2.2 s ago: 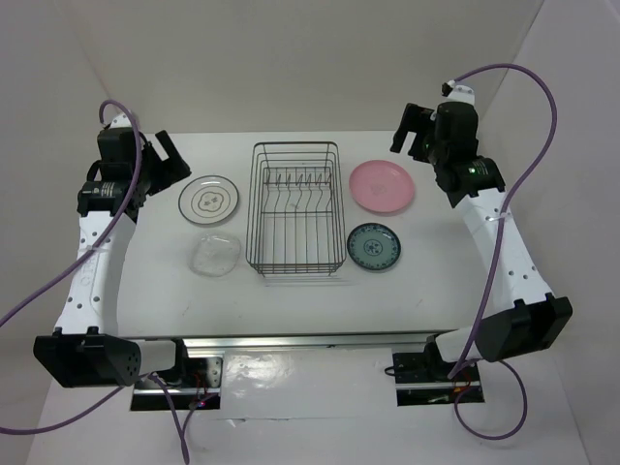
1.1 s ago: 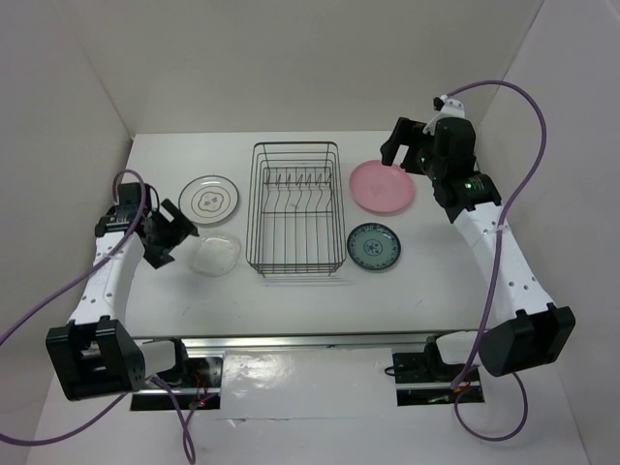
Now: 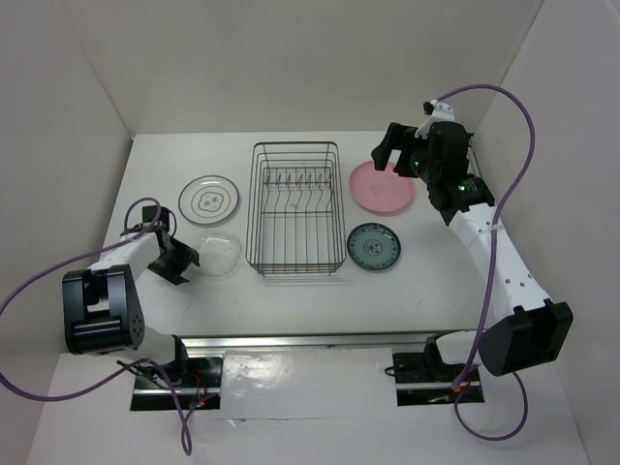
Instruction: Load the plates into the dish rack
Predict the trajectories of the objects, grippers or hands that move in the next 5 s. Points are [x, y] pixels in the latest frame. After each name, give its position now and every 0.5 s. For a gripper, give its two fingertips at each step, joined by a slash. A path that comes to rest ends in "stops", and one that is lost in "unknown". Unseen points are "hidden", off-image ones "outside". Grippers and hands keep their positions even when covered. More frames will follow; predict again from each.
clear glass plate: [215, 255] [210, 255] [202, 238] [208, 202] [238, 201] [246, 201] [259, 186] [294, 159] [331, 156] [347, 155] [345, 155]
robot's left gripper: [186, 280]/[196, 265] [189, 271]/[189, 271] [182, 271]/[182, 271] [185, 214]/[185, 214] [214, 206]/[214, 206] [219, 206]/[219, 206] [213, 206]/[226, 200] [192, 217]/[218, 202] [187, 221]/[214, 207] [189, 227]/[215, 213] [188, 229]/[214, 215]
robot's right gripper: [373, 152]/[405, 156] [373, 152]/[405, 156] [370, 152]/[401, 156] [289, 174]/[312, 163] [253, 186]/[275, 171] [263, 181]/[271, 176] [271, 174]/[271, 174] [327, 140]/[327, 140] [345, 152]/[345, 152] [360, 149]/[360, 149] [357, 147]/[357, 147]

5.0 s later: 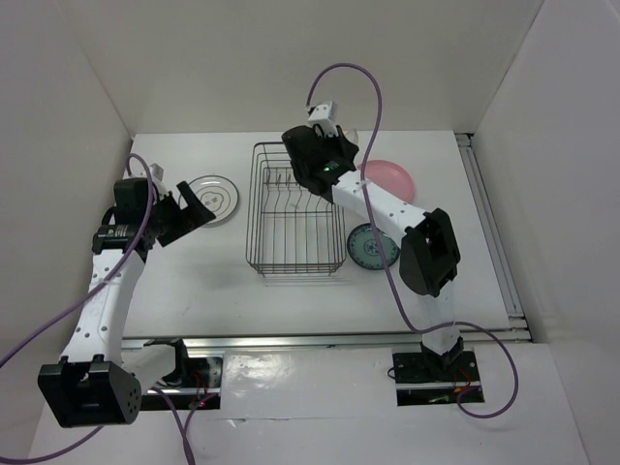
clear glass plate: [345, 155] [336, 162] [334, 165] [335, 166] [336, 165] [337, 164] [334, 163] [335, 165] [335, 164] [334, 163] [330, 166]
robot's right gripper: [357, 147]/[357, 147] [347, 155]/[347, 155] [345, 157]/[345, 157] [346, 157]/[346, 157] [347, 156]/[347, 156] [350, 155]/[350, 155] [344, 153]/[344, 153] [345, 154]/[345, 154] [347, 152]/[347, 152] [346, 151]/[346, 151] [338, 155]/[338, 155]

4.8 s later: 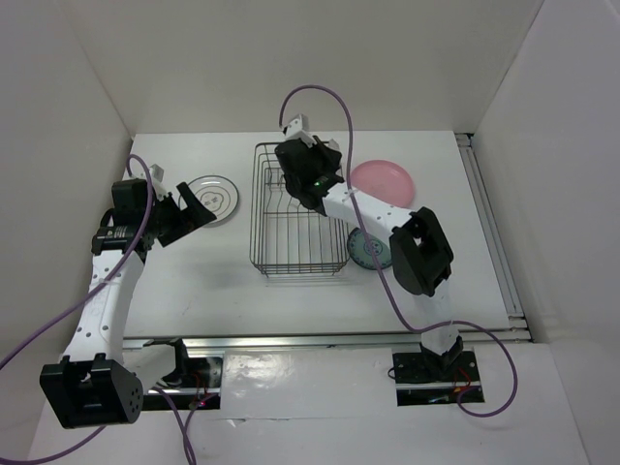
clear glass plate: [330, 166] [329, 168] [327, 182] stops
robot's right gripper: [339, 153]/[339, 153] [338, 155]/[338, 155] [335, 164]/[335, 164] [323, 170]/[341, 162] [337, 150]/[373, 145] [390, 215]/[421, 223] [392, 250]/[415, 266] [390, 254]/[408, 266] [391, 253]/[401, 259] [398, 255]/[399, 256] [411, 250]/[412, 251]

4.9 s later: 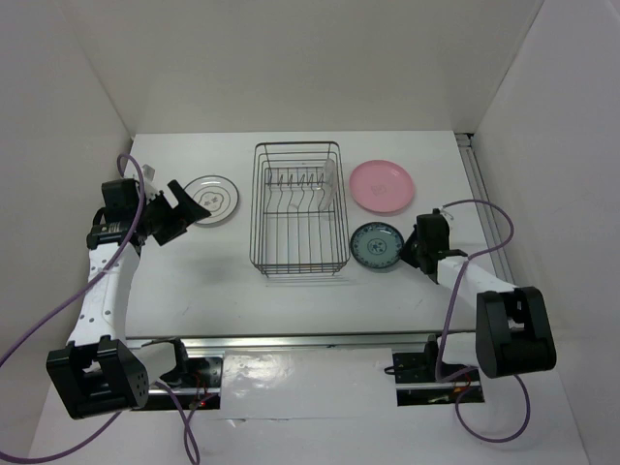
blue patterned plate: [377, 245] [399, 224] [394, 182] [359, 160] [327, 157] [321, 157] [319, 160] [316, 168] [316, 181] stops
robot's left gripper: [186, 228]/[208, 212] [186, 228]/[208, 212] [186, 228]/[209, 212] [187, 230]/[210, 214] [188, 233]/[210, 217] [188, 233]/[210, 217] [189, 233]/[211, 217] [190, 233]/[211, 217] [190, 233]/[212, 217] [189, 233]/[211, 217] [184, 247]/[203, 223]
robot's right gripper: [401, 252]/[403, 253] [433, 234]/[433, 234] [421, 189]/[421, 189] [370, 161]/[371, 161] [334, 153]/[334, 153] [334, 153]/[335, 152] [327, 158]/[327, 158] [324, 163]/[325, 163] [322, 169]/[324, 168] [314, 173]/[329, 169] [323, 138]/[360, 135]

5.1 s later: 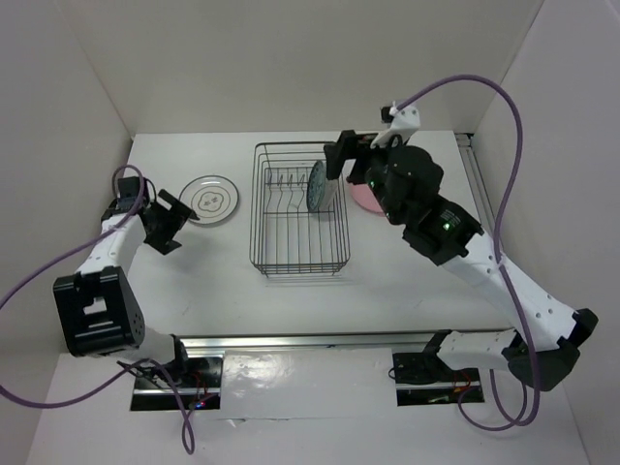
white plate with dark rim: [208, 200] [208, 200] [209, 199] [210, 197] [190, 177] [198, 160] [244, 176] [248, 178] [248, 174] [273, 144] [312, 146]
robot's left gripper: [180, 243]/[197, 218] [190, 239]/[199, 215] [193, 225]/[198, 210] [194, 219]/[195, 217] [185, 208]/[185, 206] [171, 168]/[172, 167] [209, 182]/[209, 181] [213, 183]/[214, 183] [209, 183]/[214, 183] [184, 203]/[200, 184] [179, 214]/[196, 193]
robot's right gripper: [324, 146]/[360, 143] [317, 186]/[351, 179] [321, 187]/[355, 180] [336, 183]/[371, 177] [333, 186]/[367, 179] [295, 198]/[326, 183] [283, 173]/[304, 154] [276, 171]/[286, 159] [275, 160]/[275, 160] [297, 143]/[297, 143] [331, 149]/[332, 149]

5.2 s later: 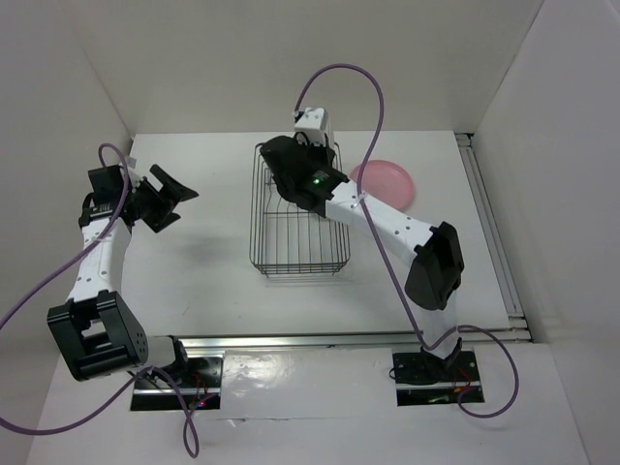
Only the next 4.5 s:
white plate with dark rim: [327, 147] [317, 150] [312, 159] [311, 168] [310, 175] [309, 182] stops
robot's right gripper: [333, 151]/[333, 151] [322, 157]/[322, 157] [319, 164]/[319, 164] [316, 169]/[316, 169] [313, 169]/[318, 169] [306, 160]/[320, 159] [394, 123]/[420, 132] [407, 184]/[425, 198] [401, 191]/[416, 203] [412, 197]/[412, 197]

